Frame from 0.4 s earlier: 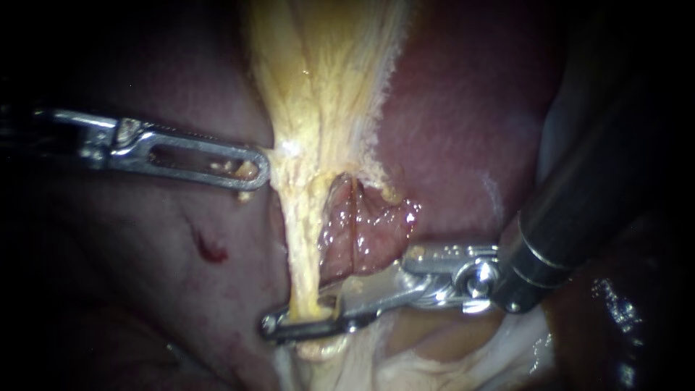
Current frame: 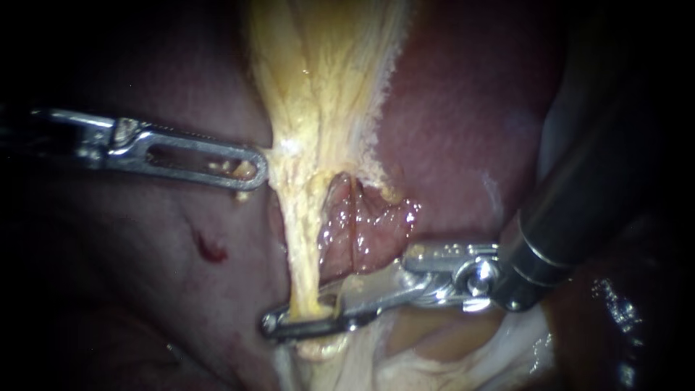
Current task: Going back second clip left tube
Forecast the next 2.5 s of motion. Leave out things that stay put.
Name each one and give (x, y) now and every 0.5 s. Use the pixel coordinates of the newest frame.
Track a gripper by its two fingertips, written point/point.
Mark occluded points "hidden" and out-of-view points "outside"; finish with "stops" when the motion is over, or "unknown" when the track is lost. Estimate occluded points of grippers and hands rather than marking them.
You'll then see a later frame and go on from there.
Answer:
yellow gallbladder with duct: (320, 139) (323, 129) (324, 127) (325, 127) (329, 127) (336, 127)
white surgical clip: (303, 317) (305, 287) (307, 276) (307, 275) (311, 275) (319, 274)
left gripper: (267, 166)/(265, 172) (266, 162)/(264, 167) (266, 161)/(264, 166) (266, 162)/(264, 167) (283, 167)/(280, 172) (324, 182)/(320, 188)
right gripper: (267, 317)/(263, 333) (274, 274)/(270, 326) (303, 255)/(304, 313) (373, 213)/(379, 277) (405, 195)/(410, 264) (410, 195)/(415, 264)

